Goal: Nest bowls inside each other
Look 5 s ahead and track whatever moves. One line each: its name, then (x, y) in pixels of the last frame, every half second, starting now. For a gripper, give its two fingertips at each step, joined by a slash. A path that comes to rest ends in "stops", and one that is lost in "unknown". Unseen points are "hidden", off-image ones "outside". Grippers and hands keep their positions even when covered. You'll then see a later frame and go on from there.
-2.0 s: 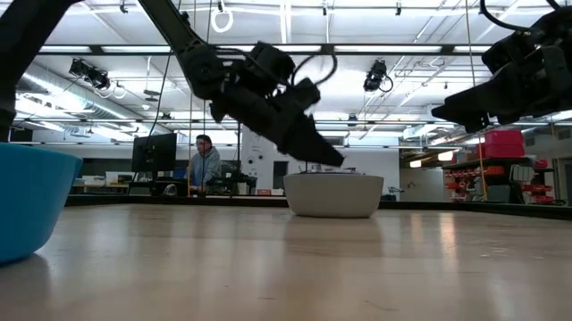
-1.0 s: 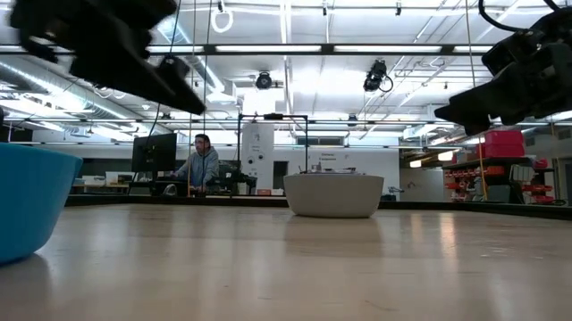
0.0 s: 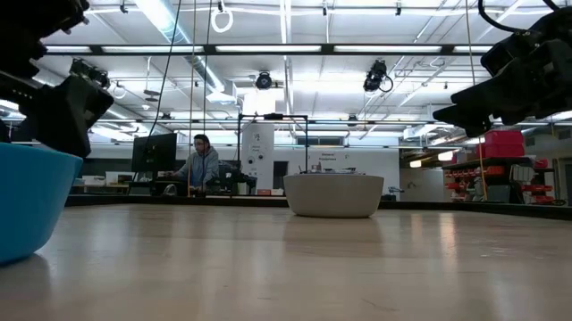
blue bowl: (11, 202) (11, 202) (11, 202) (11, 201) (26, 196) (115, 167) (265, 118) (291, 111) (314, 132) (322, 154) (317, 165)
robot's left gripper: (82, 155)/outside (78, 178)/outside (76, 180)/outside (63, 182)/(15, 175) (68, 178)/(65, 177) (186, 117)/(185, 117) (275, 95)/(275, 95) (280, 86)/(280, 86) (319, 112)/(319, 112) (318, 141)/(318, 141) (313, 160)/(313, 160)

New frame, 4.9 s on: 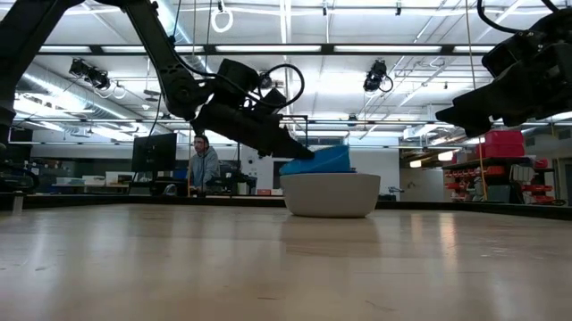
blue bowl: (316, 165) (318, 167) (318, 167) (319, 172) (319, 178) stops
robot's left gripper: (313, 154)/(313, 154) (318, 154)/(319, 153) (319, 150)/(321, 148) (328, 128)/(329, 127) (334, 140)/(334, 140) (343, 160)/(343, 160) (342, 128)/(342, 128) (260, 92)/(260, 91) (181, 127)/(181, 127) (172, 85)/(171, 84) (163, 73)/(162, 71)
robot's right gripper: (453, 104)/(437, 117) (452, 104)/(438, 116) (451, 105)/(438, 116) (453, 104)/(437, 117) (454, 103)/(436, 118) (454, 102)/(435, 118) (455, 105)/(436, 121) (483, 67)/(452, 86) (503, 40)/(468, 60) stops

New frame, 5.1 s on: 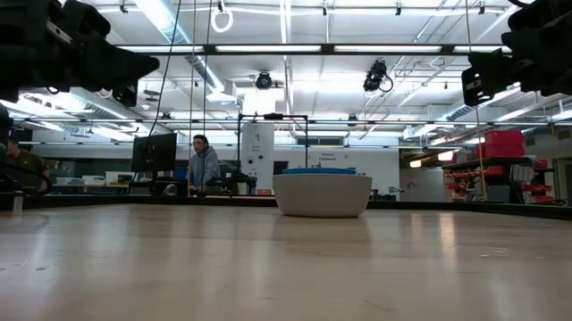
robot's left gripper: (160, 66)/(159, 65) (153, 61)/(152, 60) (155, 73)/(154, 72) (155, 89)/(154, 88) stops
robot's right gripper: (501, 41)/(469, 59) (504, 39)/(467, 59) (506, 34)/(465, 56) (508, 39)/(464, 67) (454, 97)/(434, 108) (443, 116)/(432, 121) stops

